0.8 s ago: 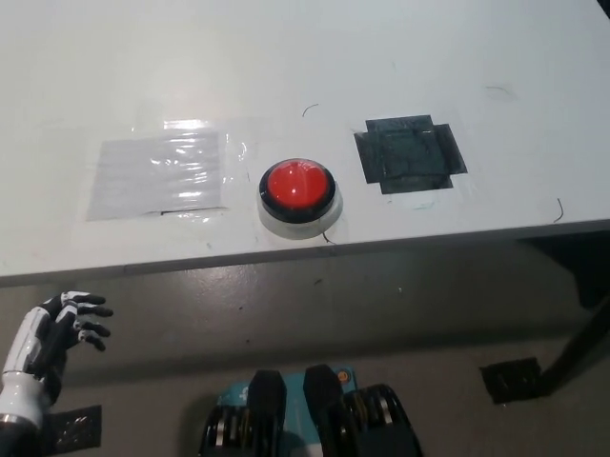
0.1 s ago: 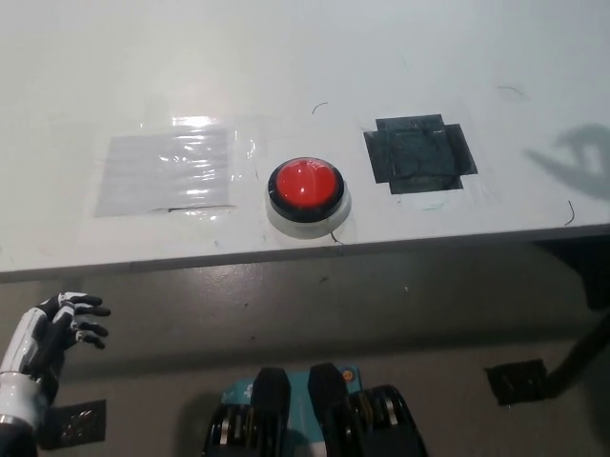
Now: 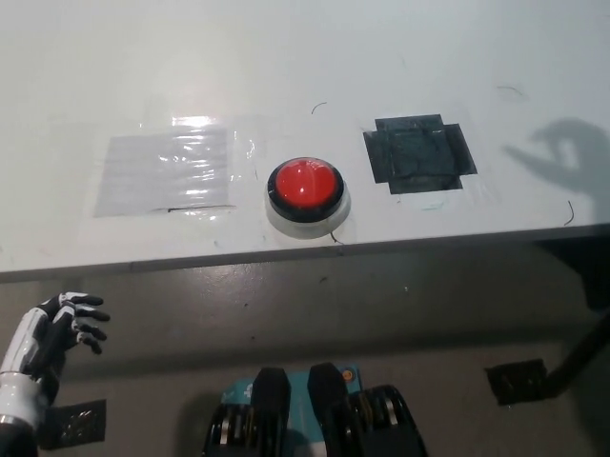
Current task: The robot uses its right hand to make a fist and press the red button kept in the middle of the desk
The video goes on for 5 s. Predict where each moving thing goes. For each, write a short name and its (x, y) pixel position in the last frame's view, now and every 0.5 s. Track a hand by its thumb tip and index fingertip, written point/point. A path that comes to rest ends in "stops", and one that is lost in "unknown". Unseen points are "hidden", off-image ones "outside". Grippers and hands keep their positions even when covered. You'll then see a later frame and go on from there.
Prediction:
left robot hand: (71, 304)/(103, 301) (71, 304)/(104, 301) (74, 303)/(107, 301) (76, 295)/(108, 293) (77, 287)/(109, 285) (77, 284)/(109, 282) (76, 287)/(108, 285) (74, 294)/(107, 291) (71, 297)/(105, 295) stops
right robot hand: outside outside (248, 67)/(276, 30) (247, 127)/(276, 99) (246, 178)/(275, 154) (247, 182)/(274, 156) (247, 129)/(276, 101) (310, 32)/(346, 9) (404, 6)/(448, 0) outside outside

